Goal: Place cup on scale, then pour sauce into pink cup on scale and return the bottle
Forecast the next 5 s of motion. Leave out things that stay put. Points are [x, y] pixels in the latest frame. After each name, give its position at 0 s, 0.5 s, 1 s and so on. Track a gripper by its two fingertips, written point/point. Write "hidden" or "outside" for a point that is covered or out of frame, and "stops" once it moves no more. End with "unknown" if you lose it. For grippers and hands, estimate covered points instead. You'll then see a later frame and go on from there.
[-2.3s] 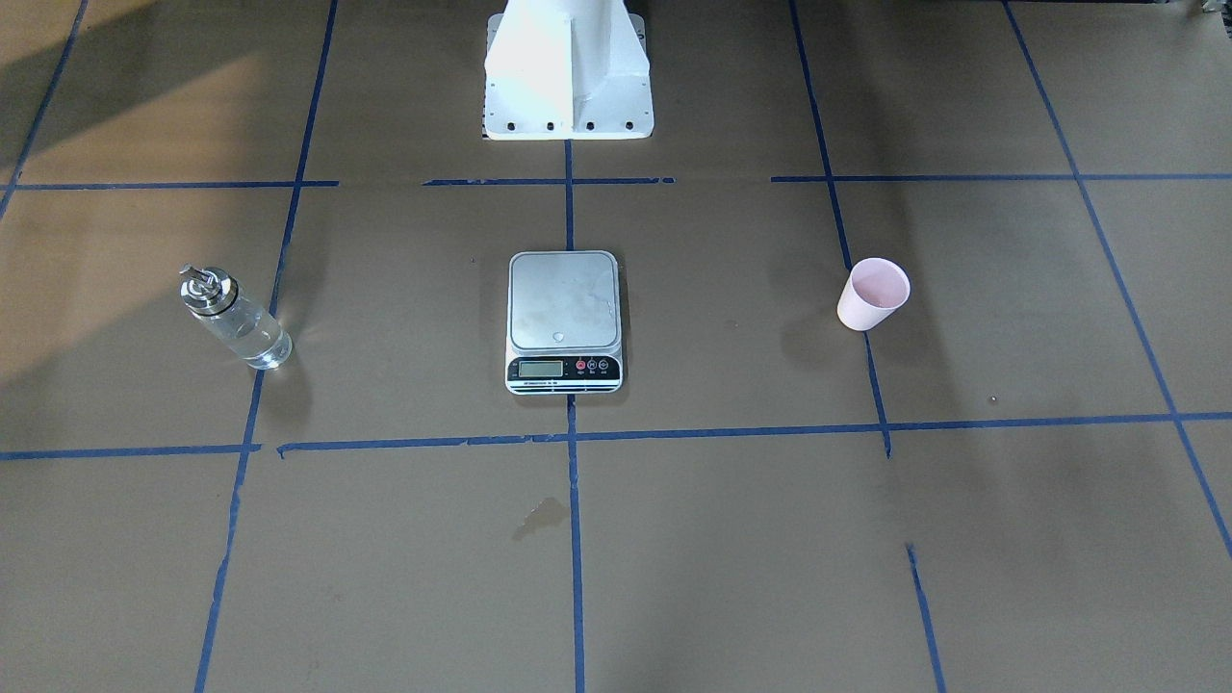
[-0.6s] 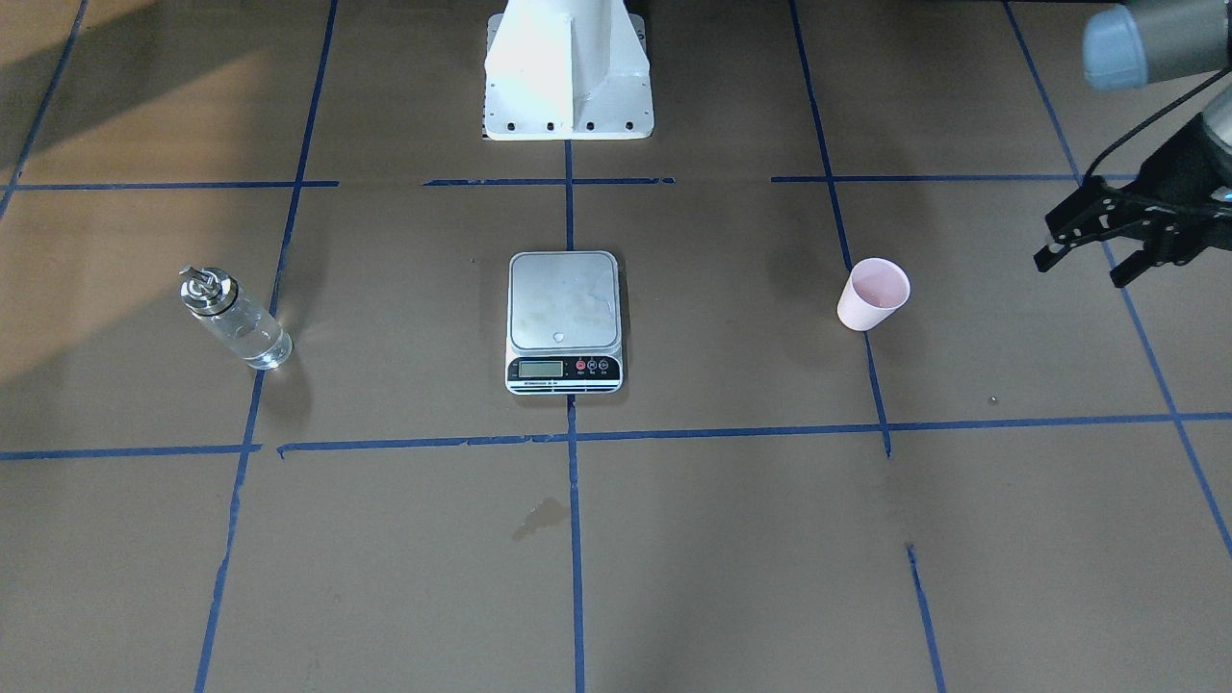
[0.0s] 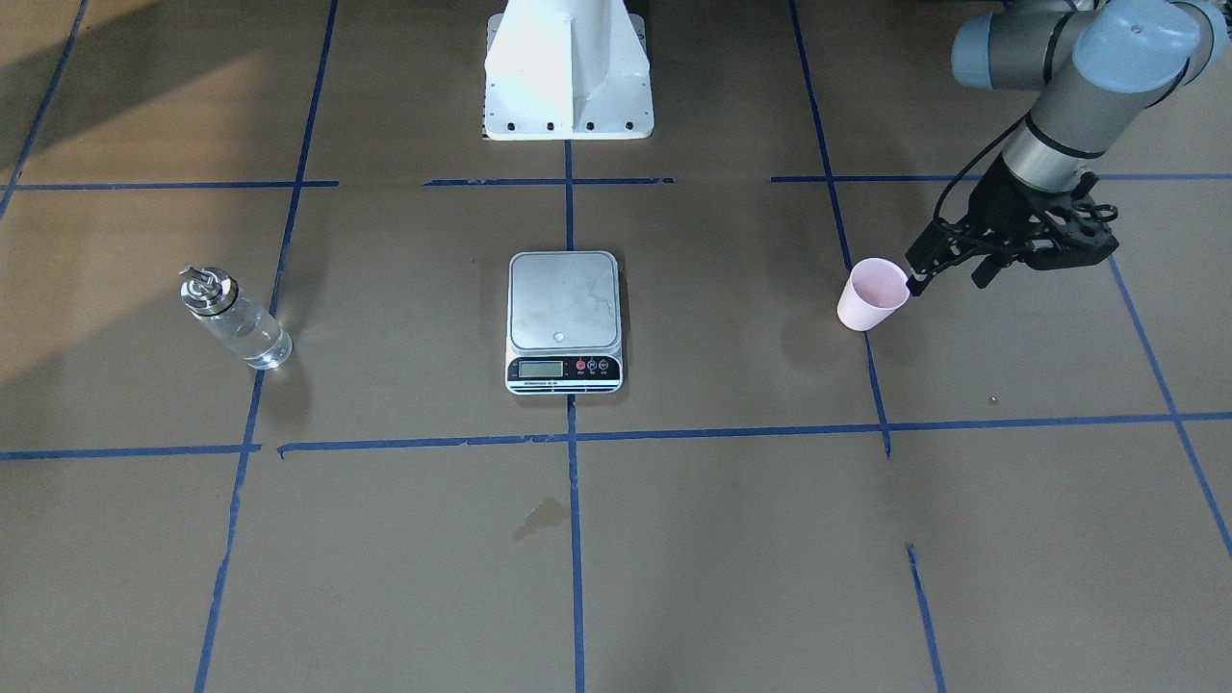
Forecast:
pink cup: [872, 293] [873, 292] [873, 291] [874, 291] [846, 279] [814, 265] [714, 270] [605, 278] [562, 281] stops
robot's left gripper: [975, 284]/[914, 290] [950, 284]/[891, 292] [930, 280]/[875, 286] [901, 285]/[891, 286] [923, 277]/[921, 278] [865, 259]/[863, 259] [664, 252]/[662, 253] [596, 266]/[594, 267] [586, 267]/[584, 268] [604, 252]/[564, 266] [645, 216]/[571, 231]

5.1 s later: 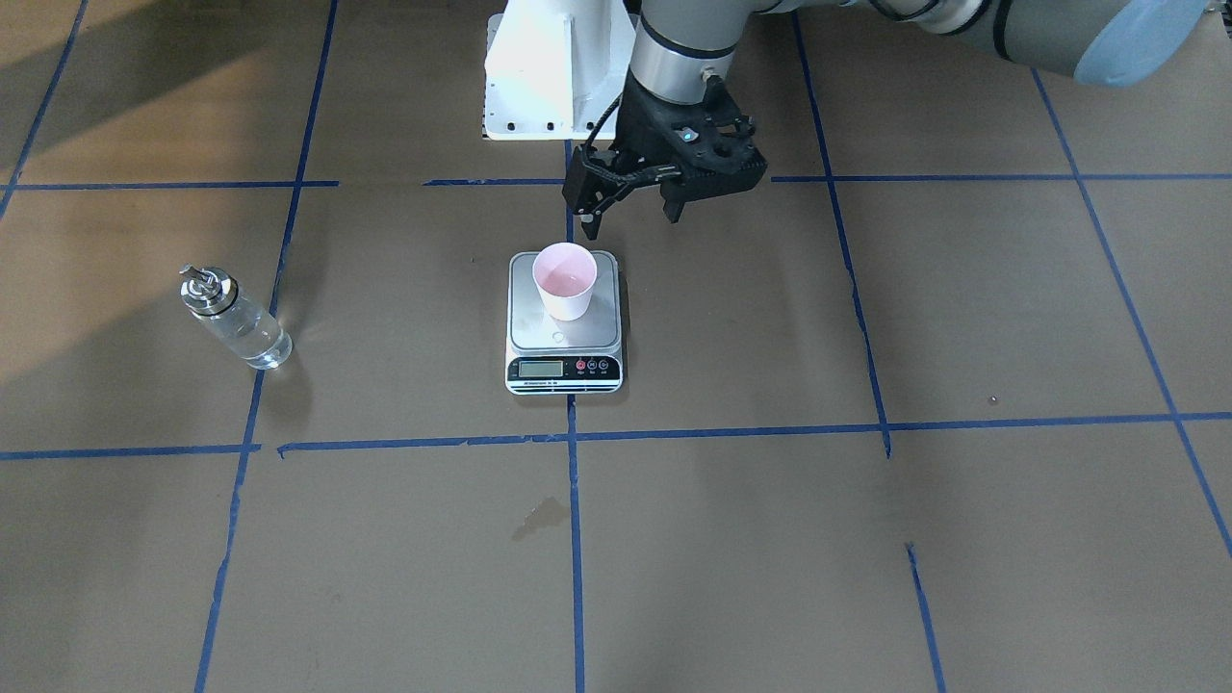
clear bottle with metal spout: [237, 320] [237, 320] [237, 320] [237, 320] [237, 320] [237, 320] [237, 320] [237, 320] [234, 321] [229, 323] [293, 311]
robot's left gripper: [664, 218]/[589, 232] [798, 245]/[716, 253] [951, 281]/[860, 281] [1047, 293]/[951, 290] [1102, 301]/[1002, 296] [1107, 303]/[1007, 298] [1104, 304]/[1005, 299] [1100, 307]/[1001, 302] [1099, 307]/[1000, 302] [1138, 306]/[1038, 296] outside/[1220, 296]
robot's right gripper: outside [71, 157]/outside [179, 174]/[96, 175] [244, 226]/[165, 225] [264, 281]/[187, 280] [278, 305]/[202, 303] [276, 319]/[200, 315] [284, 328]/[211, 324] [273, 338]/[219, 338] [269, 341]/[208, 347] [331, 336]/[266, 343]

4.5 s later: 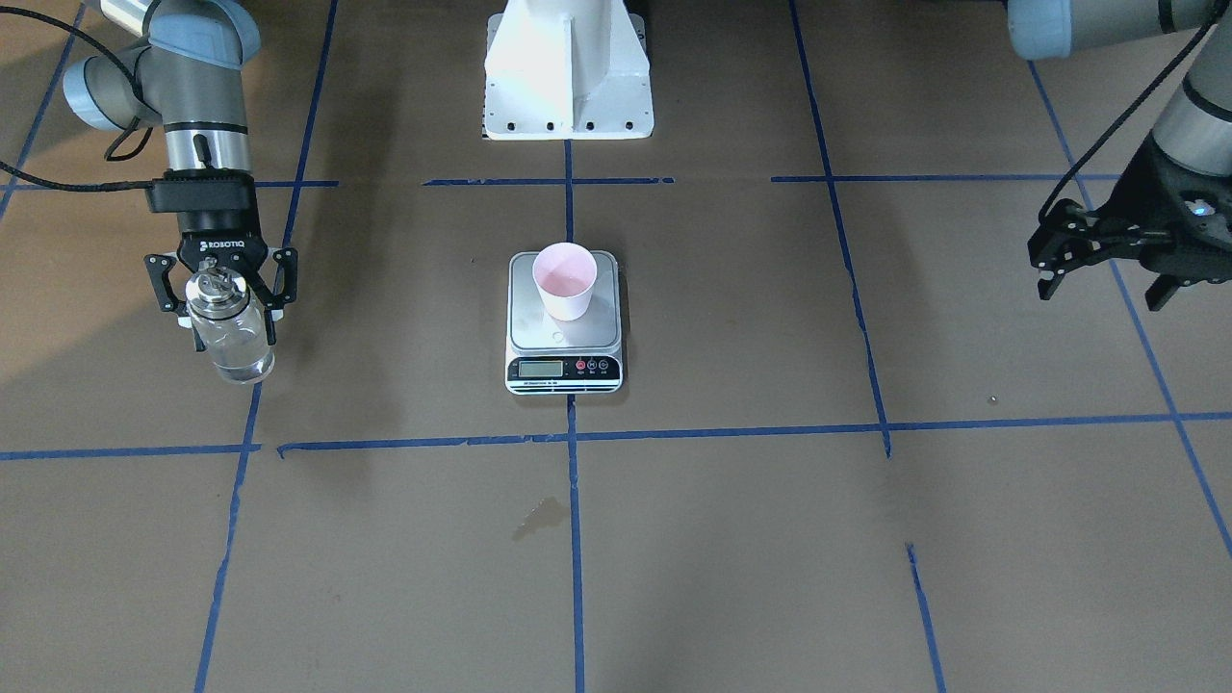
clear bottle with metal spout: [229, 323] [300, 310] [362, 290] [412, 273] [411, 273] [410, 273] [417, 270] [424, 270] [428, 285] [418, 277] [404, 261]
robot's left gripper: [1151, 306]/[1049, 295] outside outside outside outside outside outside outside stops
robot's right gripper: [272, 342]/[211, 348] [335, 335]/[271, 342] [387, 314]/[341, 310] [408, 300]/[381, 286] [395, 305]/[387, 285] [385, 297]/[394, 272] [395, 282]/[415, 255] [401, 296]/[409, 269] [415, 313]/[402, 289] [431, 310]/[404, 290] [440, 282]/[388, 271]

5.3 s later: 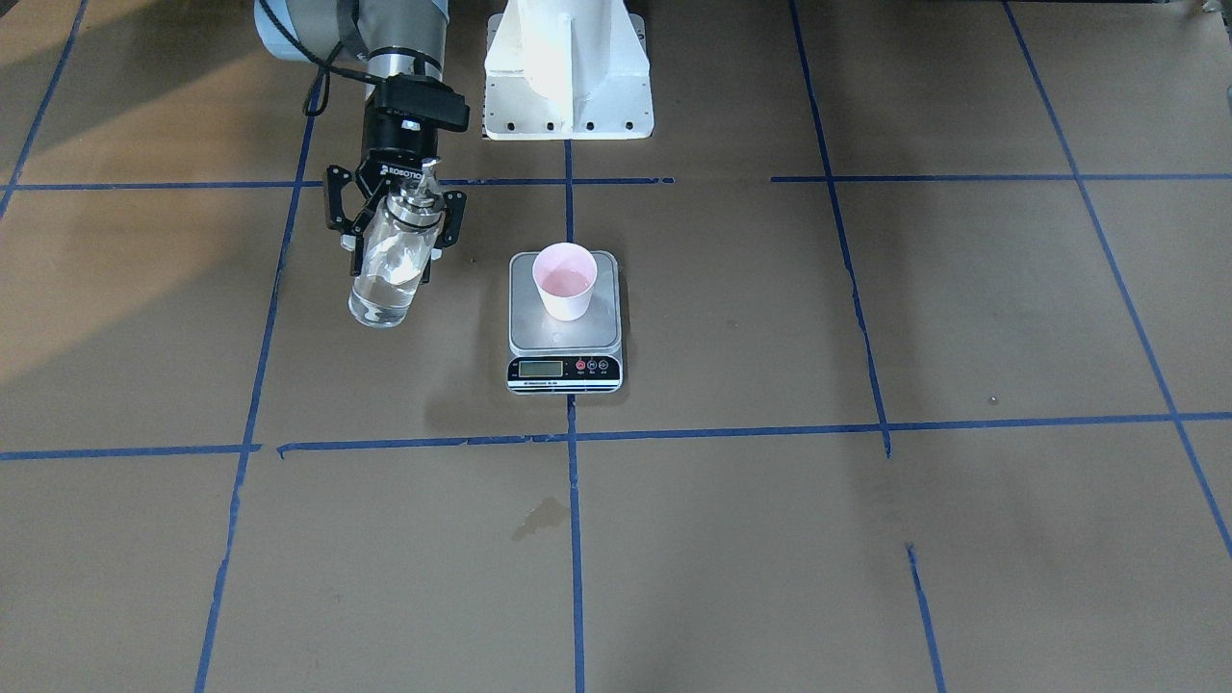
clear bottle with metal spout: [397, 252] [295, 298] [259, 316] [247, 323] [236, 329] stops
robot's right gripper: [419, 282]/[362, 274] [328, 328]/[269, 319] [293, 340]/[241, 328] [269, 344]/[220, 329] [265, 354]/[218, 338] [269, 353]/[221, 336] [289, 326]/[223, 304] [286, 240]/[213, 214] [238, 165]/[147, 148] [110, 159]/[3, 166] outside

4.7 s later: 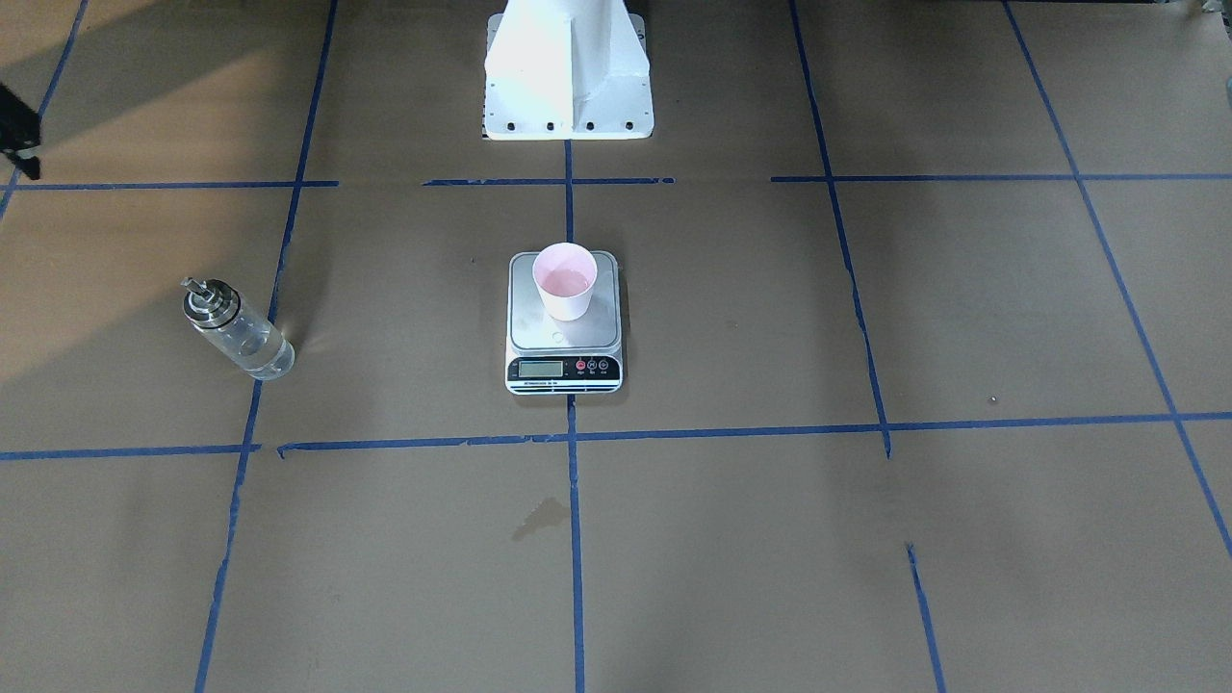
robot's right gripper: [32, 173]/outside outside outside outside outside outside outside outside outside outside outside

